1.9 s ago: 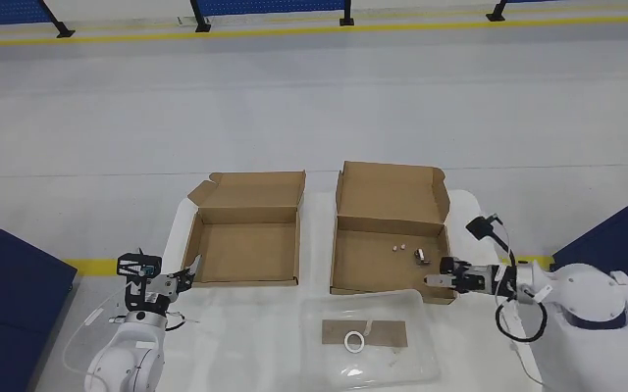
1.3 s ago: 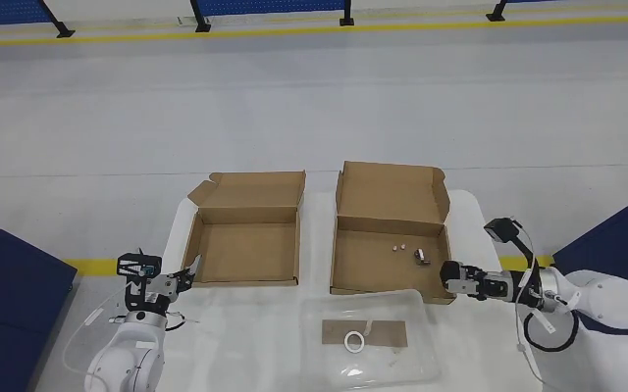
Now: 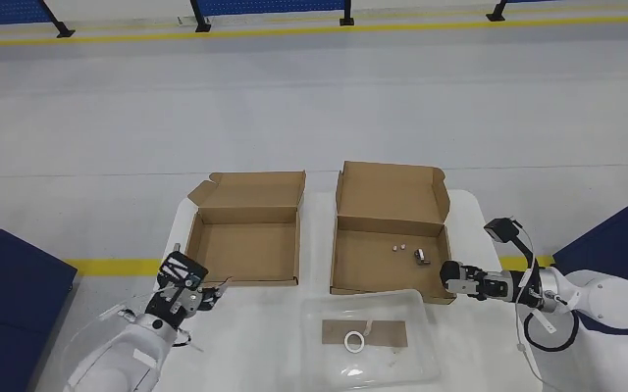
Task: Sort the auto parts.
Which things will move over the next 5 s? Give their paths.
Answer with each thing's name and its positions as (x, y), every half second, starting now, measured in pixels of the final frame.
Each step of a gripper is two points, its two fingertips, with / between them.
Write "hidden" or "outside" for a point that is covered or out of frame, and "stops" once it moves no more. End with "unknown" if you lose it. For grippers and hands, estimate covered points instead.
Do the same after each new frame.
robot's left gripper: (178, 244)/(236, 279) (222, 250)/(267, 301) (283, 267)/(308, 333) (301, 275)/(323, 342) (336, 293)/(346, 365) (336, 293)/(347, 363) (348, 309)/(355, 378) (351, 313)/(360, 382) (353, 310)/(366, 374) (350, 309)/(367, 370) (346, 308)/(366, 368)

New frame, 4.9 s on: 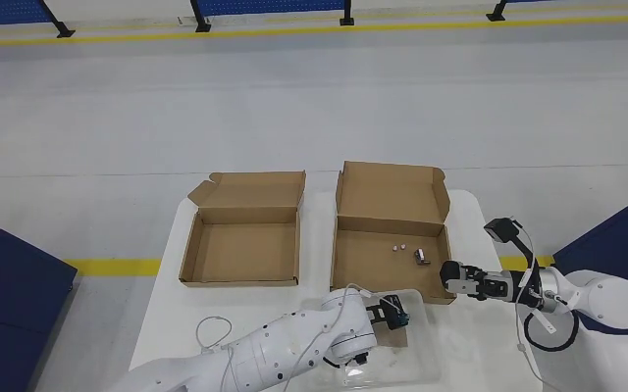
white metal ring: hidden hidden hidden hidden hidden hidden hidden hidden hidden (376, 320) (376, 301)
robot's left gripper: (346, 307)/(365, 368) (347, 316)/(361, 356) (348, 321)/(357, 347) (351, 325)/(358, 348) (351, 325)/(358, 345) (350, 328)/(356, 347) (352, 334)/(352, 336) (361, 332)/(362, 334) (375, 343)/(375, 345) (384, 315)/(384, 317) (389, 310)/(389, 312)

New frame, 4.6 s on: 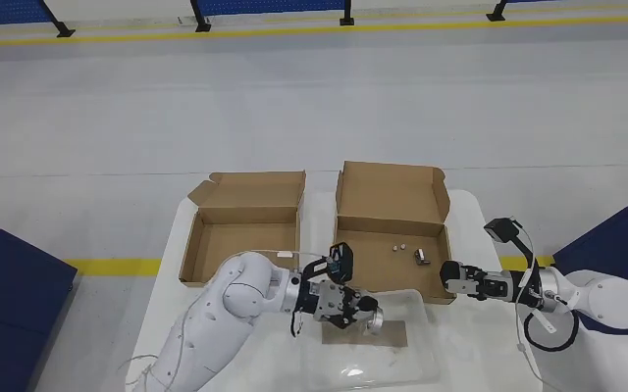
white metal ring: (376, 320) (376, 297) (376, 282) (369, 278) (355, 274) (343, 272) (335, 272) (316, 268) (263, 248) (242, 236) (260, 242)
robot's left gripper: (380, 312)/(380, 314) (392, 301)/(392, 303) (384, 271)/(383, 273) (382, 268)/(382, 270) (364, 258)/(363, 260) (362, 257)/(361, 259) (346, 250)/(344, 252) (346, 252)/(344, 255) (277, 223)/(274, 226) (278, 218)/(275, 221) (268, 215)/(265, 218)

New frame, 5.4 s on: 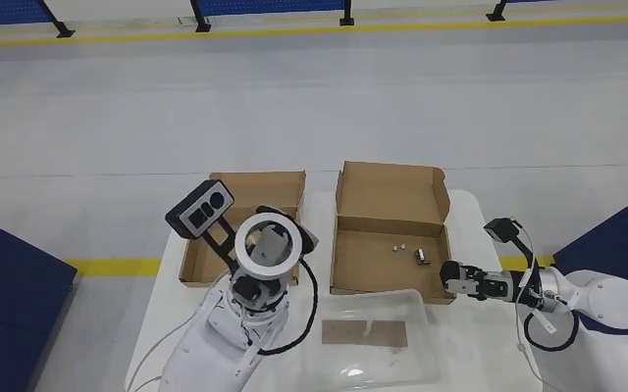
white metal ring: (268, 245) (267, 249) (289, 245) (294, 242) (299, 233) (308, 223) (283, 211) (265, 204) (256, 205) (256, 221) (257, 235)
robot's left gripper: (288, 223)/(286, 226) (289, 226)/(286, 229) (286, 221)/(283, 225) (309, 217)/(308, 219) (307, 224)/(307, 226) (306, 211)/(306, 212) (281, 204)/(283, 204) (266, 203)/(267, 203) (249, 209)/(250, 208) (251, 227)/(252, 226) (252, 241)/(253, 241)

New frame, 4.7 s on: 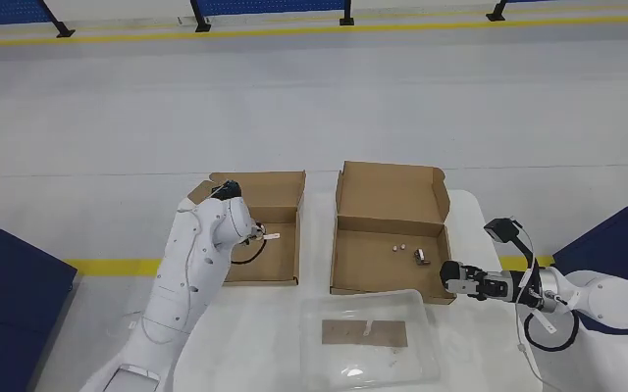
white metal ring: (257, 230) (256, 238) (258, 244) (259, 249) stops
robot's left gripper: (251, 232)/(252, 232) (252, 241)/(253, 241) (255, 246)/(256, 246) (253, 252)/(254, 251) (254, 255)/(255, 254) (244, 256)/(269, 247) (242, 244)/(277, 229) (246, 238)/(290, 222) (260, 237)/(296, 217) (274, 263)/(286, 243) (279, 281)/(286, 265)

